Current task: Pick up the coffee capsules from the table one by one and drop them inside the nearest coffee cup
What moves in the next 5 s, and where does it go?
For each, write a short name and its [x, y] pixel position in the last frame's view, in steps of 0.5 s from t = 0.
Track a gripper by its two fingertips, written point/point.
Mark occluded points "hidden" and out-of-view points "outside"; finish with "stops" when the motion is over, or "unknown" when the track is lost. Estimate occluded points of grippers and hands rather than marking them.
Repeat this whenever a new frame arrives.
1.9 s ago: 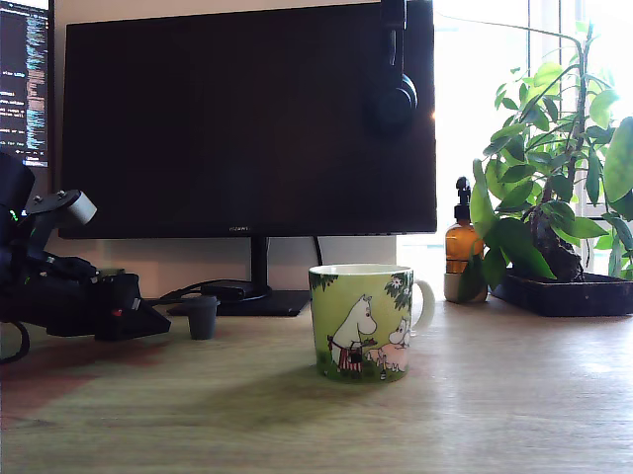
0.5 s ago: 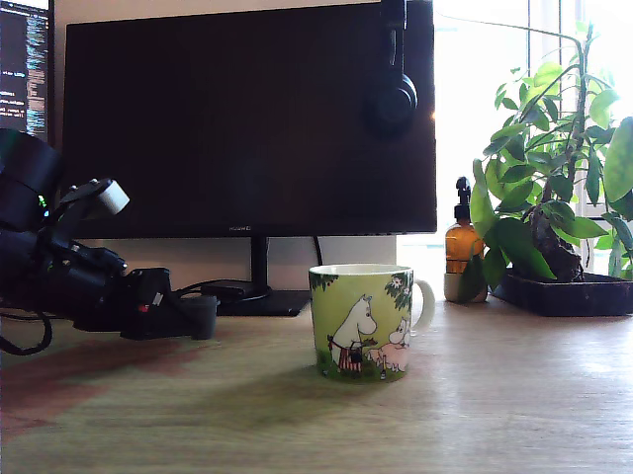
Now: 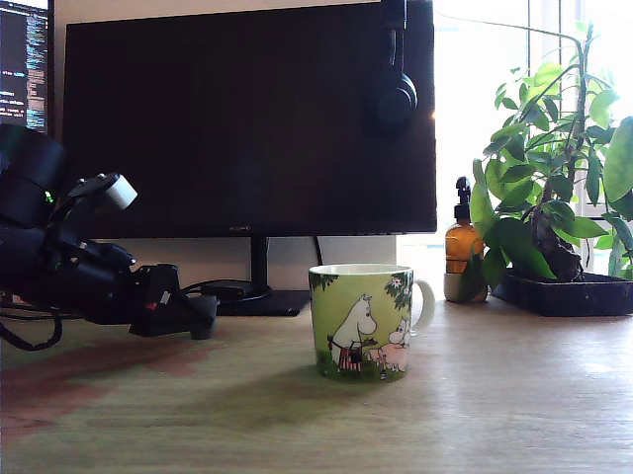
dark coffee capsule: [202, 317] [202, 317] [203, 317] [207, 317] [208, 315] [205, 292] [200, 246] [232, 202] [264, 205] [274, 217] [298, 183]
gripper: [181, 320]/[210, 324] [194, 307]/[224, 311] [208, 328]/[236, 332] [216, 330]/[228, 331] [218, 334]/[230, 334] [214, 306]/[225, 305] [205, 269]/[216, 267] [240, 225]/[251, 221] [275, 230]/[286, 225] [281, 243]/[294, 239] [305, 209]/[318, 204]

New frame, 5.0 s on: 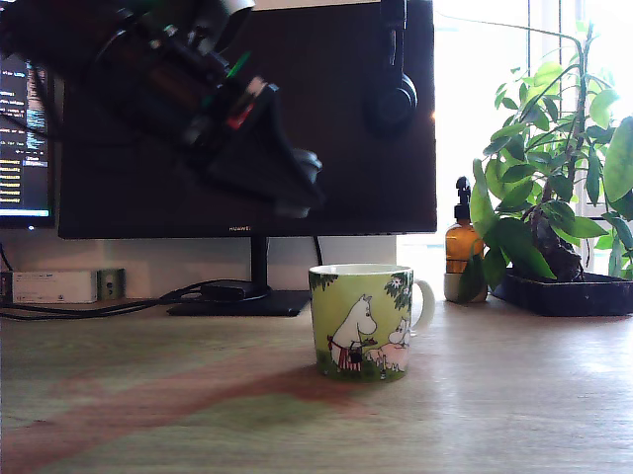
dark coffee capsule: [298, 183] [321, 203] [345, 223] [369, 243] hidden hidden hidden hidden hidden hidden hidden
gripper: [305, 209]/[318, 204] [347, 215]/[362, 210] [374, 255]/[391, 252] [372, 268]/[389, 266] [358, 274]/[383, 274] [358, 272]/[403, 270] [371, 213]/[380, 211] [281, 213]/[281, 213] [125, 202]/[126, 201] [28, 149]/[29, 149] outside

